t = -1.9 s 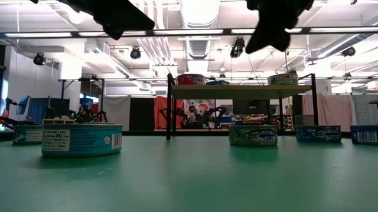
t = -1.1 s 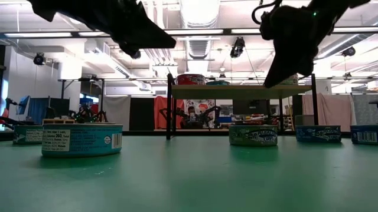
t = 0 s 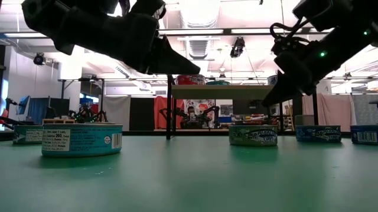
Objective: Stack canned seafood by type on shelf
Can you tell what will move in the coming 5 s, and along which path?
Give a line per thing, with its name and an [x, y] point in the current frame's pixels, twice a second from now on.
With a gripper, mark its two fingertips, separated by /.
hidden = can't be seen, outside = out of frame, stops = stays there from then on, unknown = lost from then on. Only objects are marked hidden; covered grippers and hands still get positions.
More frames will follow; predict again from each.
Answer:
green tuna can: [253, 135] [253, 135] [236, 137] [233, 137] [233, 137] [233, 137] [233, 137] [233, 137] [233, 136] [231, 132] [229, 129]
robot's left gripper: [199, 71]/[199, 71] [199, 71]/[199, 71] [199, 72]/[199, 72] [198, 75]/[198, 75] [198, 75]/[199, 75] [217, 93]/[218, 94] [219, 101]/[220, 102] [213, 114]/[214, 115] [223, 109]/[223, 109] [214, 131]/[214, 131] [211, 134]/[211, 134]
robot's right gripper: [263, 106]/[263, 106] [254, 126]/[254, 126] [242, 132]/[242, 132] [241, 104]/[241, 104] [256, 102]/[256, 102] [257, 112]/[257, 112] [256, 111]/[259, 113] [250, 112]/[261, 124] [248, 109]/[260, 122] [250, 108]/[261, 121] [250, 105]/[263, 122]

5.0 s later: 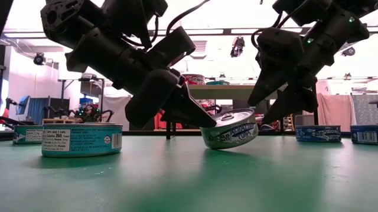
green tuna can: [229, 129] [224, 124] [216, 119] [219, 120] [222, 119] [229, 117] [242, 97] [236, 40] [230, 12] hidden hidden
robot's left gripper: [211, 134]/[211, 134] [209, 136]/[209, 136] [206, 142]/[206, 142] [215, 135]/[215, 135] [220, 129]/[220, 129] [218, 131]/[218, 131] [213, 104]/[213, 105] [192, 5]/[192, 5] outside outside outside
robot's right gripper: [250, 105]/[263, 122] [241, 100]/[256, 121] [228, 94]/[236, 116] [224, 85]/[238, 108] [222, 86]/[236, 103] [218, 114]/[228, 116] [246, 97]/[250, 100] [237, 27]/[238, 42] outside/[232, 15] outside outside

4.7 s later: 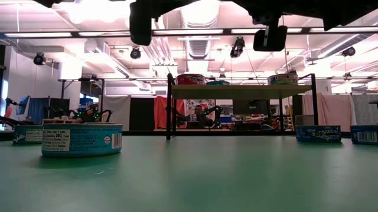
green tuna can: hidden hidden hidden [209, 1] [188, 1] [189, 3] [190, 3] [191, 1] [208, 11] [223, 27] [229, 42]
robot's left gripper: outside outside outside outside outside outside outside outside [173, 7]/[177, 9] [164, 30]/[172, 33] [161, 34]/[170, 38]
robot's right gripper: outside outside outside/[223, 7] outside/[226, 12] outside/[234, 12] outside/[235, 2] outside outside [218, 3]/[216, 2] [241, 9]/[239, 6] [241, 31]/[240, 29]

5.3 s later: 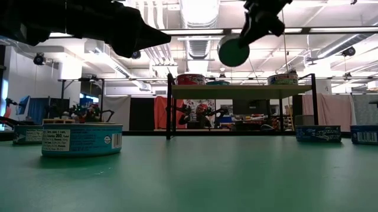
green tuna can: [233, 51] [231, 56] [228, 60] [226, 67] [225, 72] [224, 73] [223, 73] [222, 73] [222, 76] stops
robot's right gripper: [240, 47]/[239, 43] [240, 60]/[238, 56] [237, 62]/[235, 58] [232, 66]/[230, 61] [231, 72]/[229, 67] [232, 73]/[230, 67] [232, 75]/[231, 66] [236, 77]/[237, 68] [235, 72]/[238, 66] [229, 52]/[231, 54] [219, 63]/[219, 63]

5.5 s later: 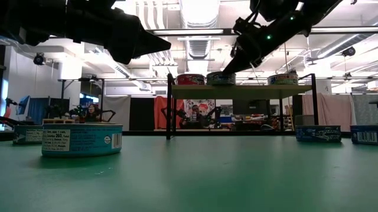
robot's left gripper: [162, 41]/[170, 45] [162, 42]/[169, 47] [162, 42]/[169, 47] [161, 43]/[170, 46] [162, 28]/[170, 22] [175, 30]/[186, 23] [166, 43]/[176, 38] [135, 78]/[136, 70] [31, 34]/[22, 12] outside outside
robot's right gripper: [223, 74]/[223, 74] [224, 75]/[224, 75] [224, 75]/[224, 75] [228, 68]/[228, 68] [233, 48]/[233, 48] [257, 36]/[257, 36] [271, 52]/[271, 52] [287, 86]/[287, 86] [279, 78]/[279, 78] [274, 71]/[274, 71] [273, 71]/[273, 71]

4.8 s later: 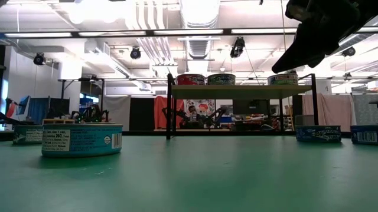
robot's right gripper: [274, 71]/[274, 71] [272, 69]/[272, 69] [272, 67]/[272, 68] [267, 12]/[267, 12] [268, 6]/[268, 6] [267, 6]/[267, 7] [267, 6]/[267, 7] [268, 8]/[268, 8] [270, 18]/[270, 18] [270, 22]/[270, 22] [271, 23]/[271, 23]

